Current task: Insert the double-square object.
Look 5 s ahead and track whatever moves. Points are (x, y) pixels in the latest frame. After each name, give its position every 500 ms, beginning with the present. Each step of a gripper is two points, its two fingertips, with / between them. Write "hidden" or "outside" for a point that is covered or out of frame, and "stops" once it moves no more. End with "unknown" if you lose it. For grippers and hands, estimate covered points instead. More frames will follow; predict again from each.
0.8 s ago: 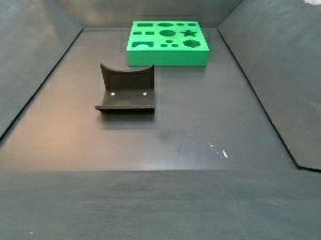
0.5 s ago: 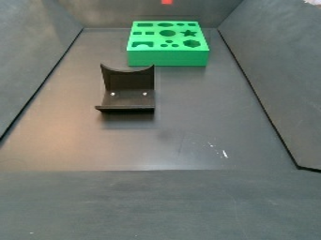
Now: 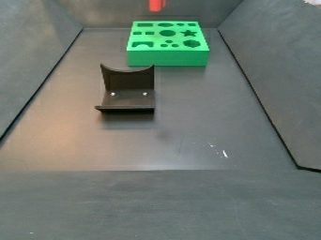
red double-square peg: (157, 5) (151, 8) (150, 10) (151, 12) (146, 13) (146, 15) (145, 15) (142, 15) (143, 15) (143, 16) (144, 18)
robot gripper: outside outside outside outside outside outside outside outside outside (142, 11)/(143, 7) (144, 18)/(145, 13)

